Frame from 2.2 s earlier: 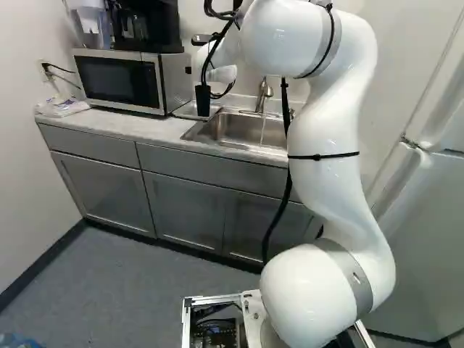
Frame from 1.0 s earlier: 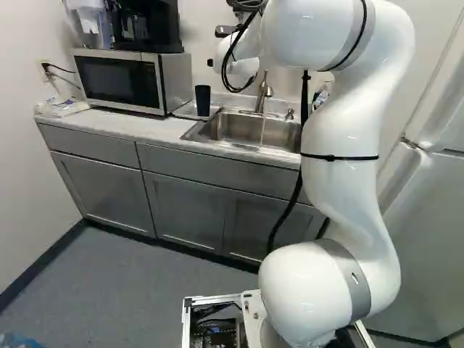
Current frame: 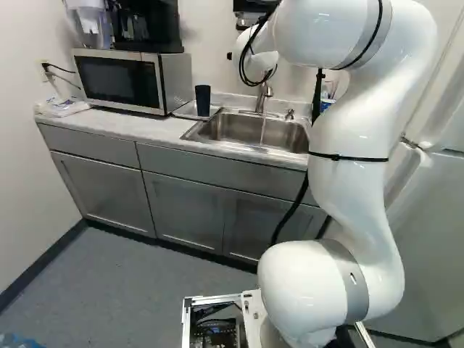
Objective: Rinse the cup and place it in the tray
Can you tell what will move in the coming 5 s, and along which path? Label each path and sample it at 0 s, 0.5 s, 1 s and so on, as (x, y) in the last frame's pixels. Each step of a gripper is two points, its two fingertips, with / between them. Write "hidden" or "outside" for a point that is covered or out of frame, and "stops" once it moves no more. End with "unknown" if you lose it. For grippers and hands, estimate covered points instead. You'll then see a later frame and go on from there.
robot gripper: (231, 60)/(260, 62) (239, 62)/(267, 64) (240, 66)/(268, 68) (239, 68)/(268, 71) (239, 70)/(268, 72) (239, 73)/(268, 75) (239, 74)/(269, 76) (241, 75)/(271, 77) (247, 77)/(276, 79) (251, 83)/(281, 85) (254, 91)/(285, 94)

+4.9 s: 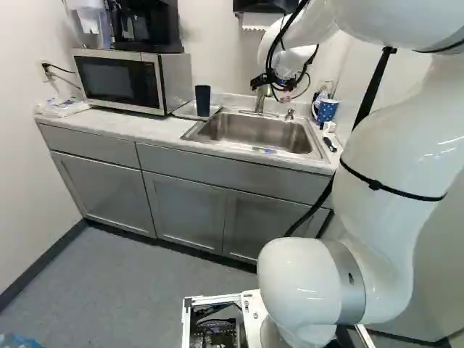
metal faucet handle: (262, 80) (262, 80) (262, 80) (263, 80) (265, 80) (267, 80) hidden hidden hidden hidden (239, 75)
robot gripper: (254, 91)/(285, 93) (255, 95)/(286, 97) (255, 99)/(288, 102) (256, 103)/(289, 106) stops

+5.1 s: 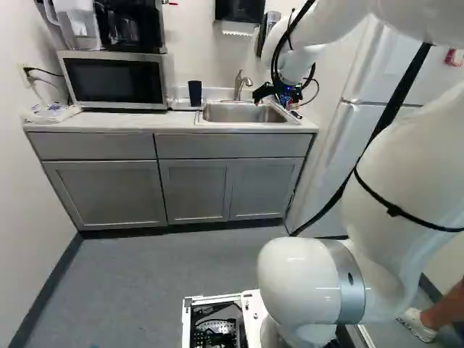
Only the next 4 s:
robot gripper: (257, 104)/(289, 107) (257, 104)/(289, 107) (256, 105)/(288, 108) (253, 109)/(285, 112) (249, 118)/(282, 121) (245, 129)/(280, 131) (242, 140)/(278, 143) (238, 151)/(277, 154) (236, 158)/(276, 161)

